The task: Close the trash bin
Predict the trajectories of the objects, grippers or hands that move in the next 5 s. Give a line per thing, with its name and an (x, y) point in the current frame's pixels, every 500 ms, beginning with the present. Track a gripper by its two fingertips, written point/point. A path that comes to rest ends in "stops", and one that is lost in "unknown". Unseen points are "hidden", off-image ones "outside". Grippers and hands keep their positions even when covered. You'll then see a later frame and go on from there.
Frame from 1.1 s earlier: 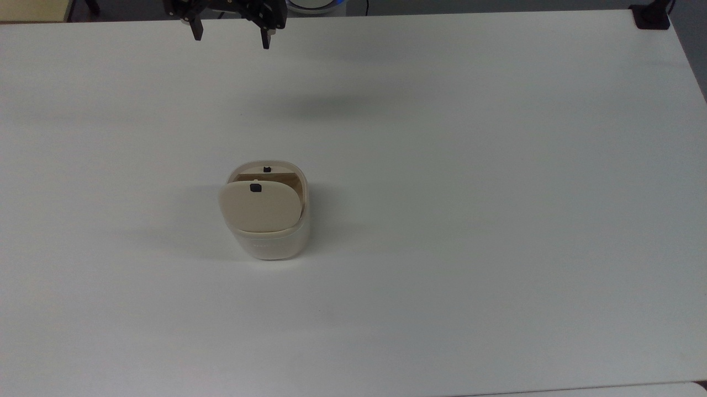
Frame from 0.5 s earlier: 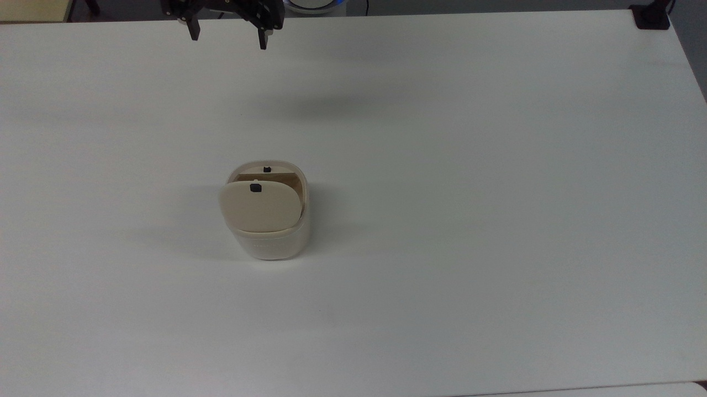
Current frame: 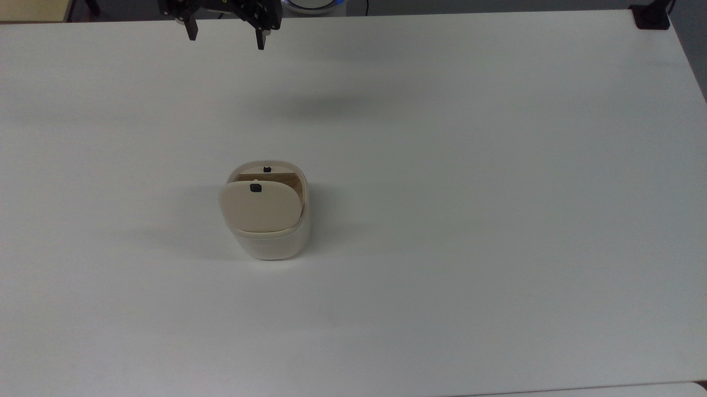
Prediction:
gripper: (200, 41)/(261, 49) (210, 48)/(257, 54) (246, 74)/(247, 74) (243, 146)/(244, 146) (254, 213)/(255, 213) (270, 214)/(271, 214) (277, 190)/(278, 190) (280, 188)/(281, 188) (282, 190)/(283, 190) (279, 164)/(282, 164) (253, 53)/(300, 52)

